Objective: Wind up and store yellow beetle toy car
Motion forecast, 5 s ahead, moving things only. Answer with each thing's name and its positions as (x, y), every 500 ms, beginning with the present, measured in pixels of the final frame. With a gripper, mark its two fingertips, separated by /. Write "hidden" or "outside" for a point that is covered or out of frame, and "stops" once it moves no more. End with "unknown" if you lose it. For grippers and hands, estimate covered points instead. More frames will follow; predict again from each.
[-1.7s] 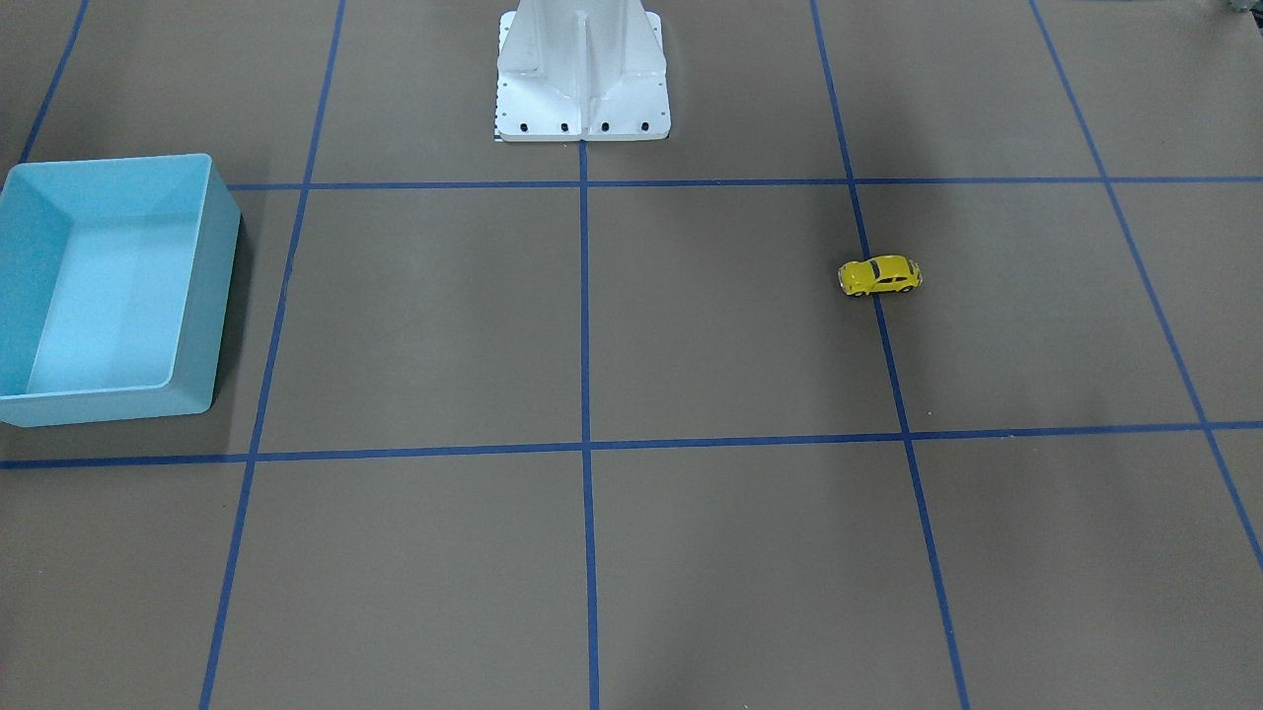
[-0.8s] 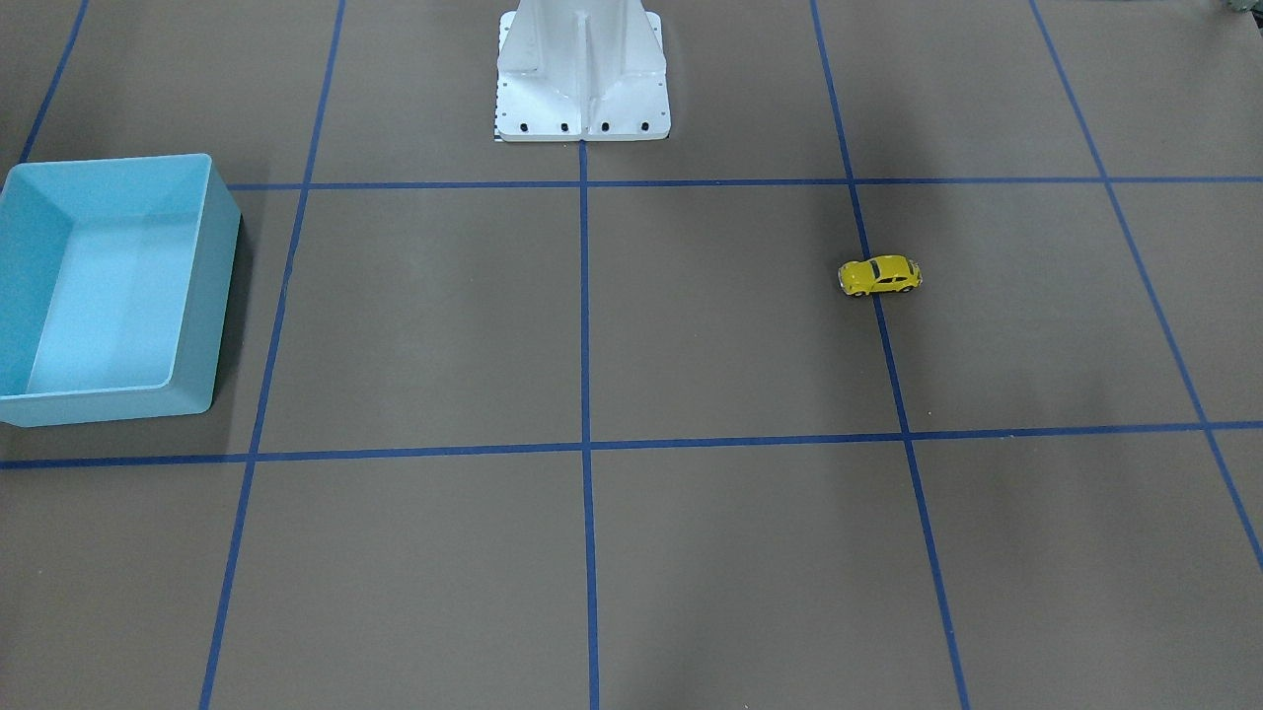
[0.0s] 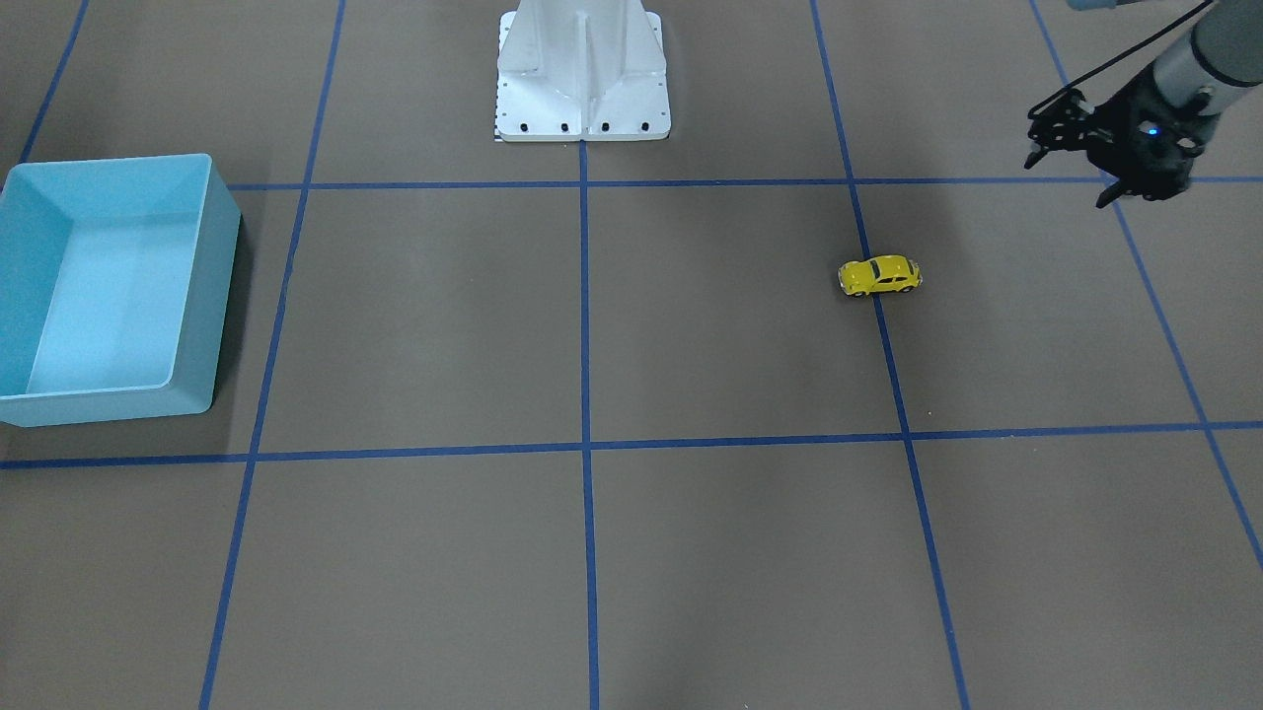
robot's left gripper: (1128, 199)/(1059, 167) (1008, 212)/(951, 169) (945, 234)/(907, 186) (917, 258)/(893, 208) (906, 276)/(890, 226) (902, 288)/(887, 237) (895, 288)/(881, 237) (890, 293)/(876, 241) (890, 294)/(876, 243) (884, 287)/(876, 256) (867, 284)/(864, 259)

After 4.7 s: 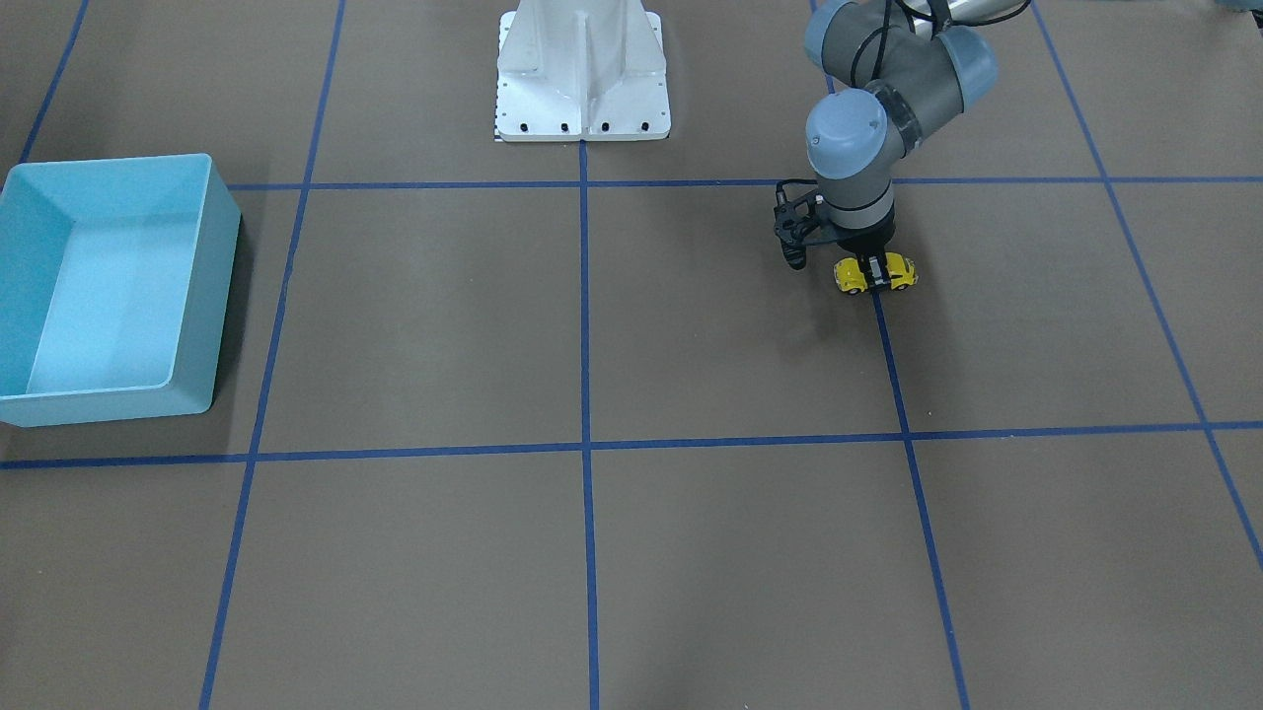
yellow beetle toy car: (874, 272) (851, 268) (828, 263) (804, 259) (809, 258) (814, 258) (822, 257) (839, 251) (850, 248) (856, 246) (866, 241)
robot's left gripper: (880, 284)/(873, 260) (853, 283)/(851, 257) (822, 275)/(821, 249) (809, 272)/(809, 246) (799, 271)/(800, 246) (805, 270)/(805, 246) (822, 270)/(822, 245) (843, 261)/(843, 237) (851, 260)/(851, 236) (860, 257)/(860, 233) (871, 253)/(870, 229)

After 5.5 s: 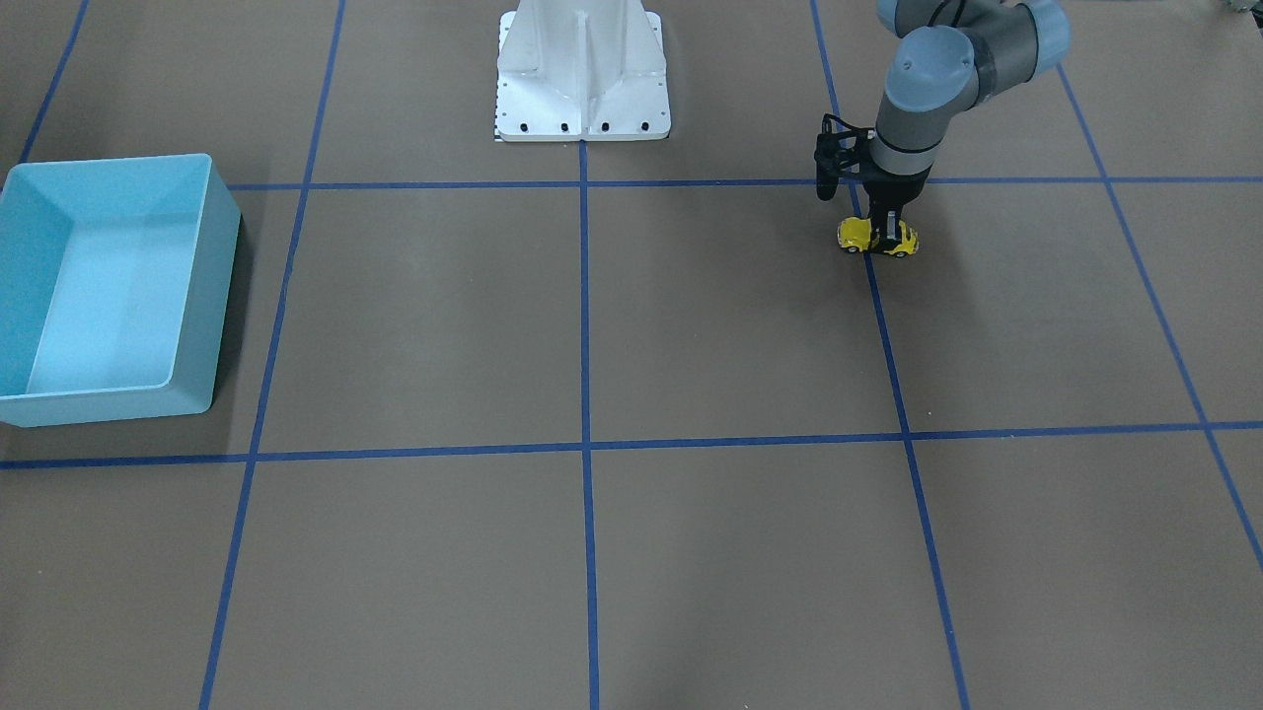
yellow beetle toy car: (876, 237) (881, 233) (885, 230) (890, 227) (895, 225) (899, 222) (903, 221) (880, 217) (826, 210) (688, 198) (549, 186)
robot's left gripper: (878, 248)/(877, 224) (883, 243)/(882, 219) (887, 240)/(887, 216) (893, 237)/(893, 213) (897, 235)/(896, 211) (902, 233)/(902, 208) (905, 232)/(904, 208) (909, 228)/(908, 204) (913, 236)/(911, 185) stops

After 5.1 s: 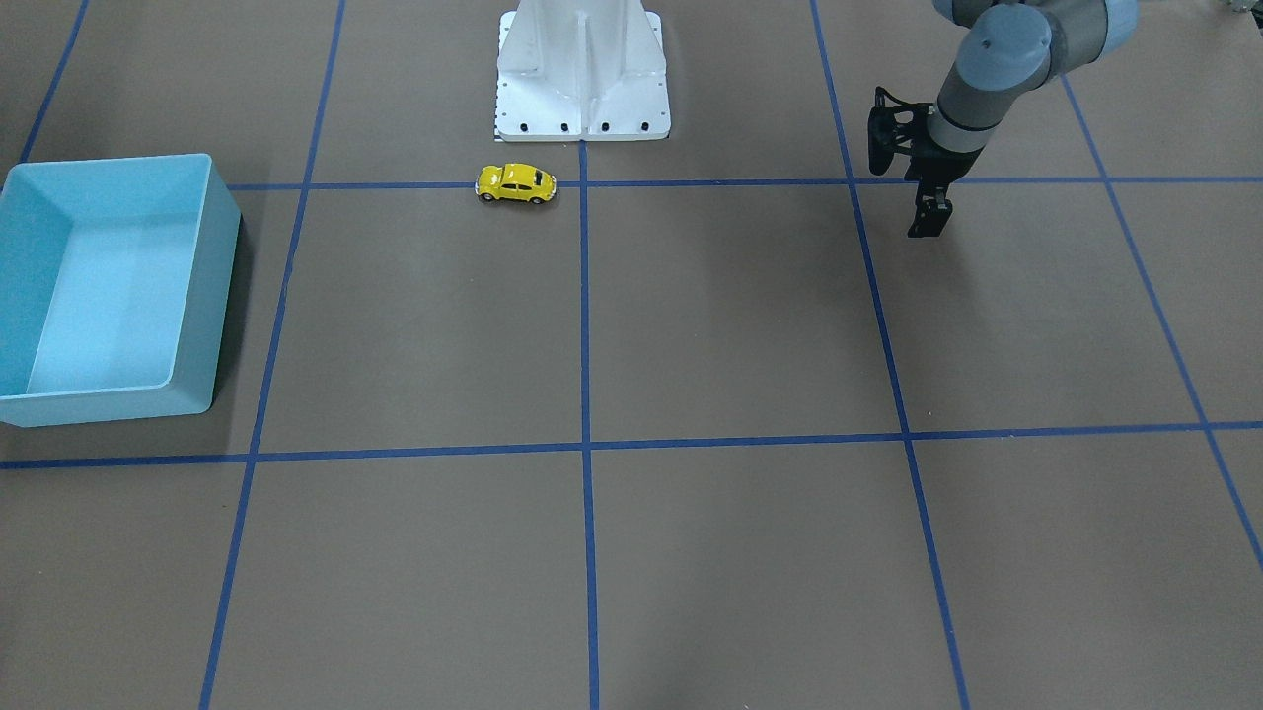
robot's left gripper: (917, 233)/(915, 182) (923, 234)/(919, 183) (995, 237)/(970, 184) (1140, 246)/(1089, 197) outside/(1201, 202) outside/(1248, 208) outside outside outside outside outside/(1261, 207)
robot's right gripper: outside outside outside outside (76, 190)/(6, 253) (248, 167)/(206, 235) (408, 139)/(377, 198) (473, 126)/(452, 174) (474, 158)/(455, 203) (505, 158)/(489, 204) (506, 155)/(493, 200)

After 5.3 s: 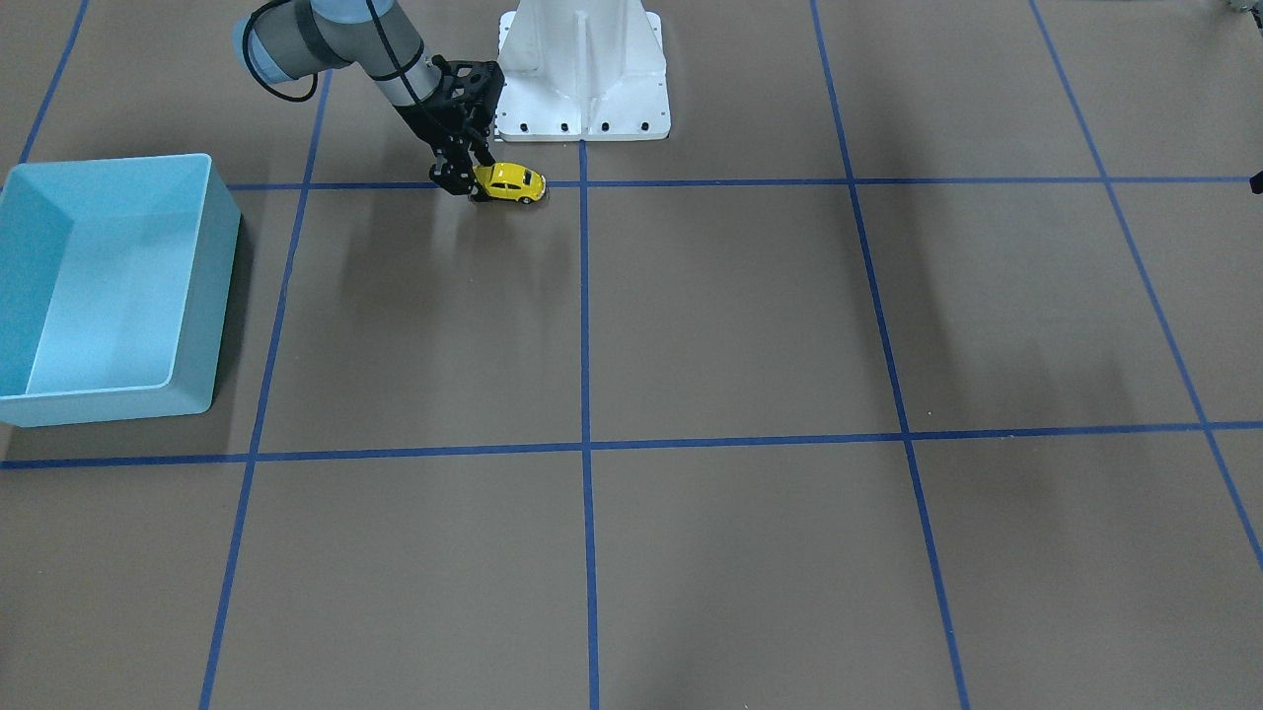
yellow beetle toy car: (505, 183) (411, 215) (317, 247) (198, 266) (74, 274) (79, 293) (85, 311) stops
robot's right gripper: (505, 167)/(495, 200) (483, 189)/(472, 216) (371, 230)/(357, 261) (192, 249)/(176, 283) (91, 256)/(77, 289) (94, 271)/(77, 313) (107, 254)/(75, 319) (19, 255)/outside outside outside outside

